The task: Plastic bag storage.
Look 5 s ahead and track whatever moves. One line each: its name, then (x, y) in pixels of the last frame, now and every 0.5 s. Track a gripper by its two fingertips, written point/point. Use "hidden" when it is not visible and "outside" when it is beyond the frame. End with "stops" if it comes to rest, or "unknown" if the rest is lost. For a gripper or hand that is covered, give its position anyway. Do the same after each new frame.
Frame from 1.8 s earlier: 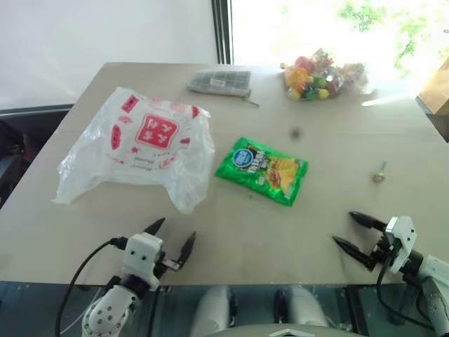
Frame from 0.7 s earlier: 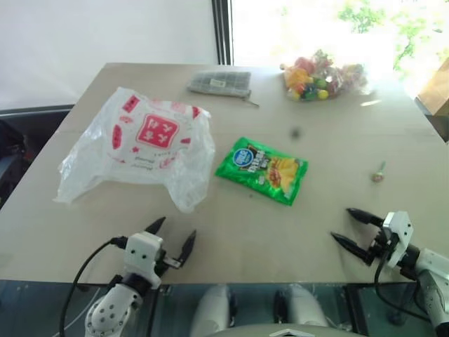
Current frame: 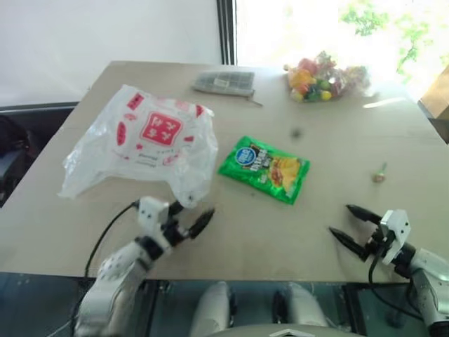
white plastic bag with red print: (147, 142) (154, 121) (181, 118) (193, 117) (195, 116) (196, 116) (198, 116) (202, 116) (205, 117) (207, 118) (208, 120)
green snack packet: (262, 171) (262, 171) (262, 169) (261, 168) (261, 168) (261, 168) (261, 168) (261, 168) (259, 167) (259, 159) (249, 148)
left gripper: (192, 197)/(214, 209) (224, 81)/(251, 88) (234, 117)/(259, 129) (218, 120)/(245, 137) (149, 145)/(182, 153) (146, 156)/(179, 163) (163, 156)/(179, 159) (181, 147)/(184, 147) (189, 143)/(193, 142) (196, 142)/(199, 141) (208, 151)/(212, 151)
right gripper: (328, 227)/(346, 205) (324, 223)/(344, 202) (322, 220)/(342, 200) (319, 218)/(338, 197) (318, 219)/(337, 198) (309, 227)/(322, 194) (303, 212)/(318, 180) (292, 197)/(307, 167) (275, 197)/(283, 165) (280, 173)/(282, 162) (273, 155)/(273, 151)

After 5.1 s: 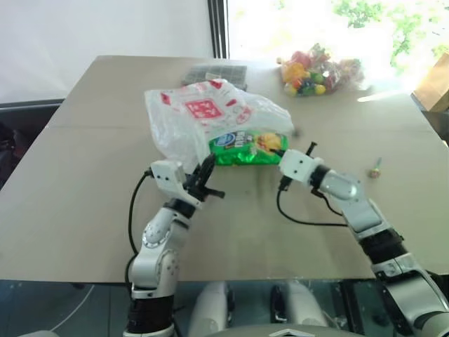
green snack packet: (247, 146) (229, 121) (224, 129) (223, 132) (223, 132) (223, 132) (223, 132) (223, 134) stops
lollipop with green stick: (380, 174) (380, 174) (380, 174) hidden hidden hidden (279, 166) (231, 164) hidden hidden hidden
left gripper: (211, 154)/(215, 154) (226, 153)/(229, 154) (224, 155)/(228, 155) (226, 157)/(229, 158) (227, 157)/(231, 158) (228, 158)/(231, 159) (229, 161)/(233, 162) (228, 166)/(231, 168) (224, 166)/(228, 166) (222, 165)/(226, 166) (220, 164)/(224, 165)
right gripper: (270, 152)/(271, 149) (236, 124)/(239, 120) (252, 157)/(262, 144) (343, 155)/(369, 152) (367, 162)/(389, 161) (370, 169)/(380, 167) (277, 168)/(280, 163) (228, 156)/(232, 146) (224, 108)/(229, 103) (251, 119)/(256, 115) (279, 130)/(282, 127)

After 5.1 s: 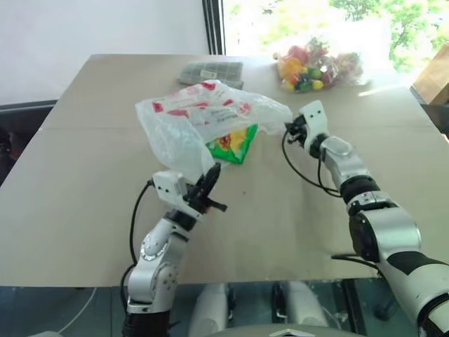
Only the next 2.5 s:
white plastic bag with red print: (203, 126) (225, 96) (247, 66) (260, 93) (270, 151) (272, 151)
green snack packet: (222, 136) (242, 117) (263, 98) (274, 112) (278, 145) (280, 144)
left gripper: (217, 163)/(220, 164) (186, 96)/(191, 97) (156, 29)/(161, 30) (162, 94)/(175, 100) (175, 226)/(200, 242) (173, 224)/(203, 239)
right gripper: (285, 126)/(288, 124) (321, 70)/(323, 67) (356, 13)/(359, 11) (355, 82)/(363, 73) (333, 215)/(349, 196) (316, 235)/(333, 210)

